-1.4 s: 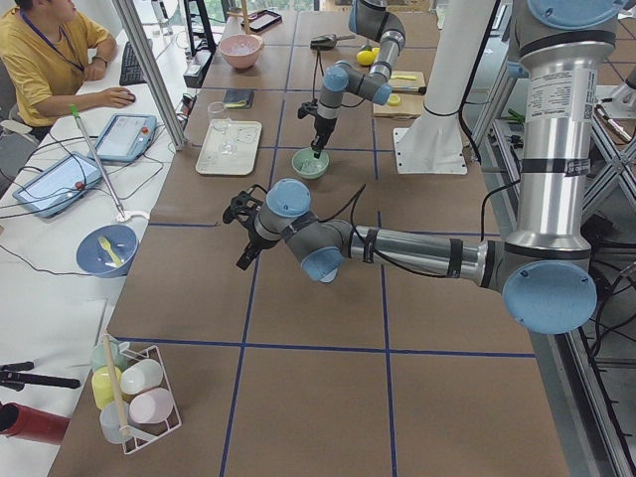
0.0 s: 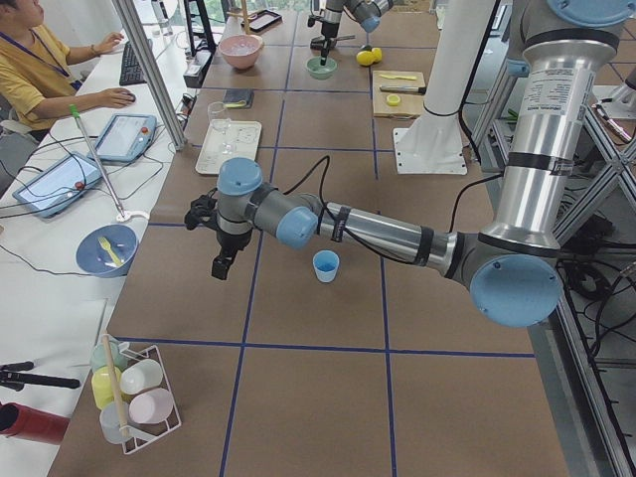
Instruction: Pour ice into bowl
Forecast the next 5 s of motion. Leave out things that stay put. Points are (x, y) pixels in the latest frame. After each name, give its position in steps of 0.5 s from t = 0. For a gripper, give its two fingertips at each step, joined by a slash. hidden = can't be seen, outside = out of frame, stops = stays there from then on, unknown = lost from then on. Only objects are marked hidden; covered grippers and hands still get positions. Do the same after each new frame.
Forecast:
robot's left gripper: (222, 279)/(237, 251) (242, 290)/(252, 258) (249, 298)/(258, 266) (250, 299)/(259, 267) (258, 313)/(265, 280) (259, 320)/(270, 287) (265, 323)/(274, 290) (267, 322)/(276, 289) (259, 315)/(270, 282) (262, 311)/(274, 278) (272, 326)/(281, 292)
robot's right gripper: (325, 66)/(325, 65) (326, 66)/(326, 65) (322, 71)/(322, 71) (319, 64)/(321, 61) (308, 36)/(312, 33) (307, 17)/(308, 11) (312, 5)/outside stops

